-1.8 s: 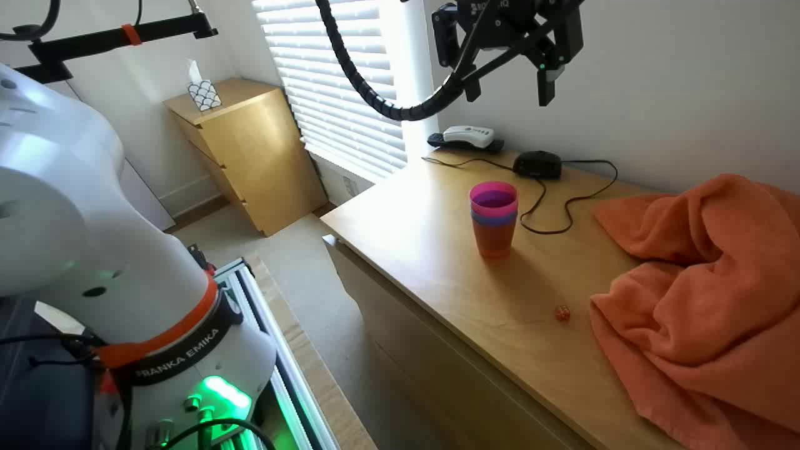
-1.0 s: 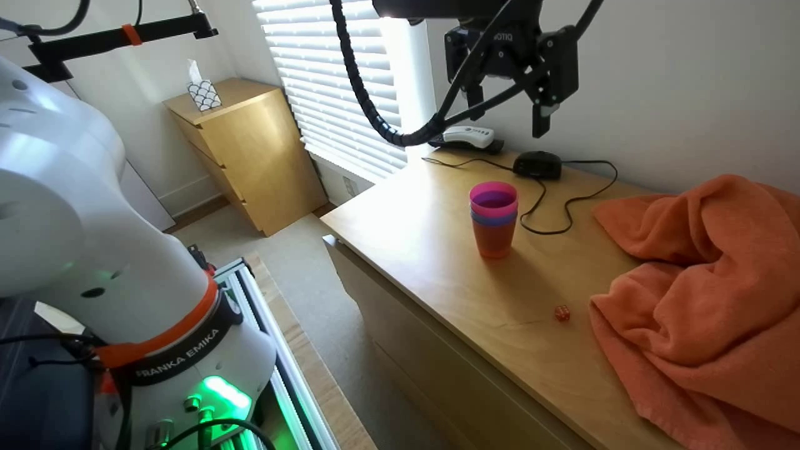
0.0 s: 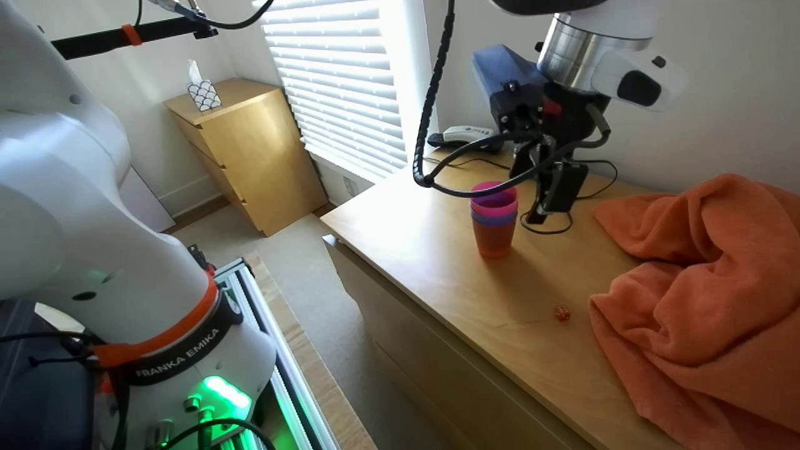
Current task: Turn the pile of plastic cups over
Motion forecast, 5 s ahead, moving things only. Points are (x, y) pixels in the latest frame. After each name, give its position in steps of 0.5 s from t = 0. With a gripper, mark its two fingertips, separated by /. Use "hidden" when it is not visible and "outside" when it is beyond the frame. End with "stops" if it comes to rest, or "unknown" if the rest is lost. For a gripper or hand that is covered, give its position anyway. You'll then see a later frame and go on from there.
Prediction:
stack of plastic cups: (494, 220) (494, 220) (494, 220) (494, 220) (494, 220) (494, 220) (494, 220) (494, 216) (499, 209) (508, 198) (510, 204)
gripper: (533, 222)/(514, 181) (539, 231)/(530, 189) (526, 239)/(528, 200) (516, 251)/(528, 216) (507, 255)/(524, 223) (499, 252)/(517, 222) (488, 247)/(507, 219) (484, 240)/(500, 220) (491, 234)/(507, 214) (507, 219)/(524, 201) (508, 223)/(526, 206)

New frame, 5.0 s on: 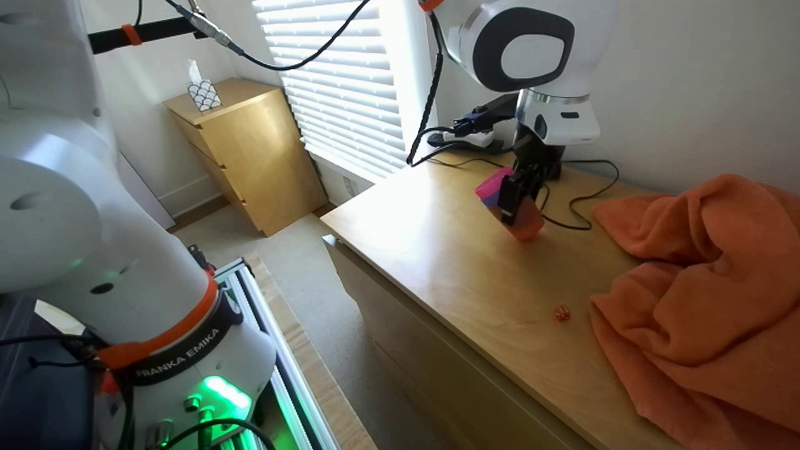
stack of plastic cups: (510, 204) (511, 211) (512, 217) stops
gripper: (508, 223)/(526, 206) (510, 228)/(530, 211) (512, 235)/(532, 218) (510, 237)/(531, 218) (517, 242)/(536, 217) (520, 241)/(541, 212) (509, 236)/(542, 213) (498, 245)/(538, 226) (494, 248)/(536, 232) (500, 255)/(525, 246) (505, 255)/(535, 245)

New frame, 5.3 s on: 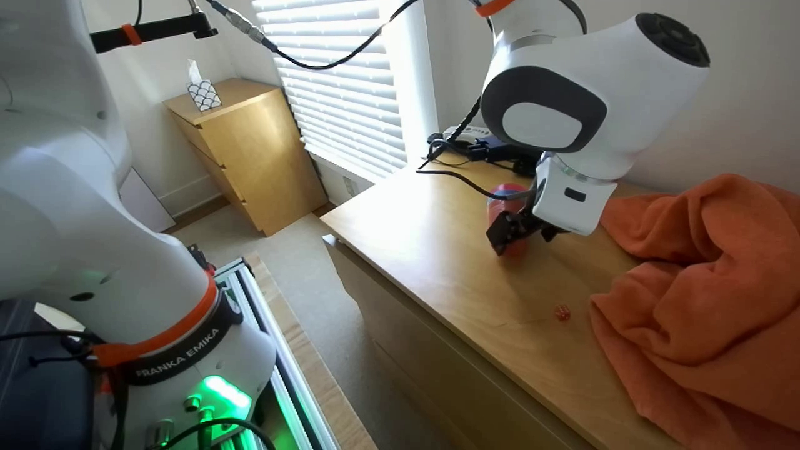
stack of plastic cups: (510, 220) (504, 224) (506, 224) (508, 224) (511, 216) (524, 203) (516, 198) (514, 193) (507, 196) (513, 206) (520, 213)
gripper: (497, 252)/(540, 240) (484, 240)/(528, 230) (493, 240)/(525, 230) (505, 244)/(531, 226) (514, 230)/(534, 209) (530, 212)/(545, 188) (523, 207)/(538, 184) (519, 200)/(535, 178) (507, 196)/(525, 176) (514, 205)/(533, 187) (521, 211)/(540, 193)

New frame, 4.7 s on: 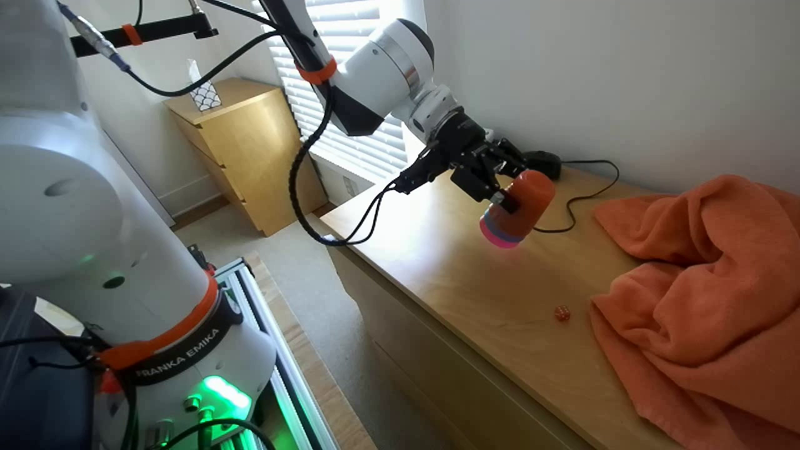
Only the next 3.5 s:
stack of plastic cups: (518, 209) (521, 215) (528, 218) (534, 221) stops
gripper: (518, 206)/(537, 189) (521, 213)/(541, 195) (528, 212)/(549, 192) (531, 216)/(552, 197) (521, 216)/(548, 192) (538, 193)/(562, 167) (558, 181)/(576, 149) (523, 208)/(547, 178)

